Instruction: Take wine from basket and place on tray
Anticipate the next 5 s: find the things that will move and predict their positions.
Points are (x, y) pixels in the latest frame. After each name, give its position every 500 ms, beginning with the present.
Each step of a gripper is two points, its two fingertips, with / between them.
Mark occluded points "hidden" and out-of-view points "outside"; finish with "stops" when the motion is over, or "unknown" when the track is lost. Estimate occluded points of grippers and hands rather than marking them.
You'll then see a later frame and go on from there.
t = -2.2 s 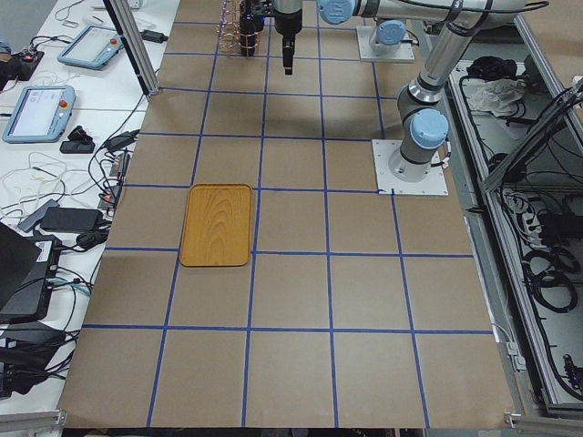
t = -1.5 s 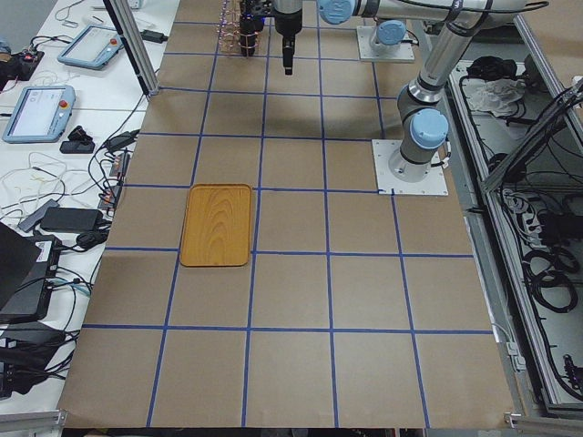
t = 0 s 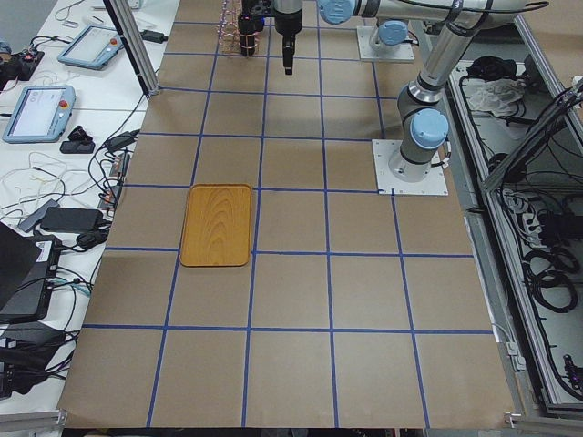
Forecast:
dark wine bottle: (254, 9) (261, 26) (269, 43) (277, 60) (285, 77) (290, 86) stops
robot's left gripper: (289, 75)/(291, 56) (289, 75)/(291, 56) (289, 75)/(291, 56) (289, 75)/(291, 56) (289, 75)/(291, 56) (289, 75)/(291, 56) (288, 74)/(290, 56) (288, 72)/(288, 54) (283, 59)/(284, 42) (288, 63)/(289, 48) (292, 70)/(293, 55)
robot's right gripper: outside outside (273, 12)/(273, 8) (281, 43)/(281, 39) (290, 62)/(291, 57) (295, 68)/(295, 62) (284, 57)/(285, 42) (258, 25)/(260, 12) (251, 4)/outside outside outside

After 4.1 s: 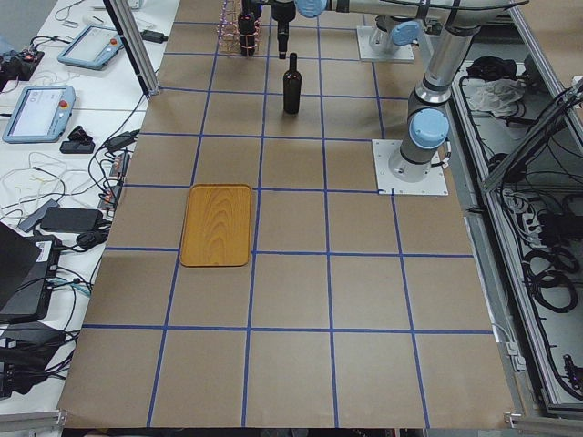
dark wine bottle: (291, 87) (291, 87) (291, 87) (291, 87) (291, 87) (291, 87) (290, 87) (281, 84) (272, 80) (256, 98) (236, 128)
robot's left gripper: (284, 58)/(284, 42) (289, 64)/(290, 48) (292, 70)/(293, 55) (293, 74)/(293, 59) (291, 74)/(290, 60) (293, 71)/(291, 60) (296, 71)/(294, 61) (297, 70)/(296, 64) (286, 62)/(285, 57) (257, 71)/(259, 64) (236, 112)/(239, 104)
robot's right gripper: (252, 2)/outside outside outside outside outside stops

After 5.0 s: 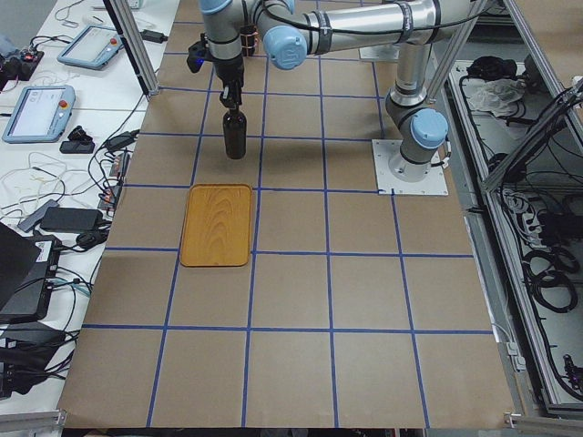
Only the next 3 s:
dark wine bottle: (234, 130) (223, 165) (216, 190) (219, 194) stops
robot's left gripper: (235, 115)/(238, 108) (219, 155)/(223, 147) (215, 176)/(219, 168) (218, 180)/(221, 171) (220, 183)/(225, 170) (226, 158)/(232, 140) (247, 83)/(249, 66)

